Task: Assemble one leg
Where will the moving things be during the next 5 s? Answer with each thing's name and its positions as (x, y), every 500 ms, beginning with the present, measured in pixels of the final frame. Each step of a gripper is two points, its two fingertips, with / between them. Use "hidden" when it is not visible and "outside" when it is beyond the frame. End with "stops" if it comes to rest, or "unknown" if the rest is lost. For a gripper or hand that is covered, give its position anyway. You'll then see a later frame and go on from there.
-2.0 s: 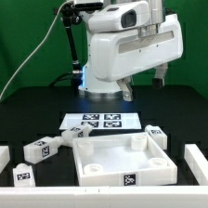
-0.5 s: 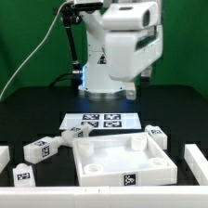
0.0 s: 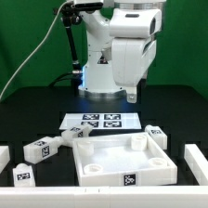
white square tabletop: (120, 159) (120, 159) (120, 159) (120, 159) (120, 159) (118, 160) (125, 165) (141, 169) (148, 168) stops
gripper: (134, 100)/(140, 89) (125, 111)/(121, 100) (116, 122)/(111, 111) (107, 148)/(104, 134) (107, 147)/(105, 137) (106, 142)/(106, 141) (116, 147)/(116, 146) (130, 149)/(130, 148) (135, 149)/(134, 147) (136, 146)/(134, 135) (138, 131)/(141, 118)

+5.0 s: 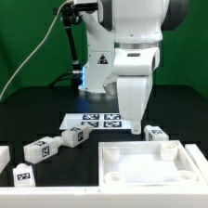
white table leg with tags: (157, 136) (157, 136) (157, 136) (157, 136) (157, 136) (157, 136) hidden hidden (160, 130) (160, 115) (159, 97)
gripper: (138, 131)/(141, 118) (133, 129)/(150, 118) (137, 130)/(168, 126) (139, 129)/(170, 126) (144, 126)/(175, 123) (142, 127)/(173, 125) (142, 135)/(171, 131) (145, 137)/(171, 133) (153, 135)/(165, 134) (151, 101)/(164, 98) (152, 104)/(166, 101)

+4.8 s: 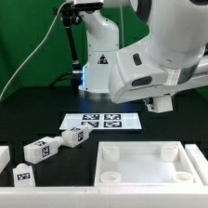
white table leg with tags: (159, 103) (158, 89) (159, 87) (158, 89) (177, 115) (182, 123) (185, 137) (186, 145) (186, 152) (186, 156) (187, 156)
gripper: (152, 102)/(165, 99) (149, 89)/(164, 86) (150, 86)/(165, 83) (150, 84)/(166, 82) (165, 109)/(181, 106) (172, 121)/(189, 118) (174, 133)/(191, 130) (176, 143)/(192, 140) (175, 148)/(192, 145) (176, 153)/(192, 150) (168, 154)/(201, 148)

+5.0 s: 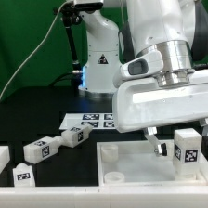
white square tabletop: (146, 168) (146, 168) (146, 168) (146, 168) (146, 168) (146, 168) (146, 168) (148, 168) (149, 167) (144, 166) (141, 165)
white table leg with tags: (187, 156) (187, 156) (187, 156) (187, 156) (187, 156) (187, 156) (187, 156) (185, 156) (184, 155) (179, 155) (176, 155)
gripper: (168, 154)/(201, 148) (169, 139)/(206, 132) (170, 133)/outside (166, 129)/(206, 122) (166, 137)/(206, 130) (170, 147)/outside (178, 144)/(195, 141) (176, 144)/(195, 141) (176, 142)/(192, 142) (172, 141)/(198, 142) (164, 143)/(205, 140)

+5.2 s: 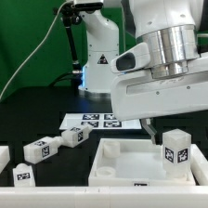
white square tabletop: (141, 165) (141, 165) (141, 165) (144, 166) (147, 167) (150, 169) (150, 169) (150, 169) (150, 169) (150, 169) (148, 168)
white table leg with tags: (176, 155) (177, 155) (177, 155) (180, 156) (183, 156) (187, 157) stops
gripper: (163, 144)/(206, 139) (164, 146)/(201, 138) (156, 145)/(187, 138) (165, 143)/(181, 140) (170, 142)/(189, 140) (177, 141)/(194, 141) (179, 140)/(193, 142) (166, 142)/(205, 142) (163, 144)/(206, 141) (170, 147)/(206, 139) (179, 145)/(198, 142)

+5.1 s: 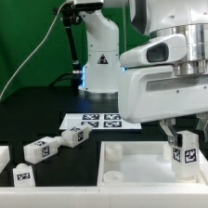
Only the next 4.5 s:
white table leg with tags: (186, 157) (186, 157) (188, 158) (188, 158) (188, 159) stops
gripper: (181, 145)/(196, 142) (181, 145)/(199, 143) (177, 146)/(196, 147) (178, 145)/(192, 148) (173, 143)/(206, 149) (170, 146)/outside (168, 147)/(206, 142) (179, 145)/(195, 143) (180, 145)/(198, 144) (182, 145)/(200, 147)

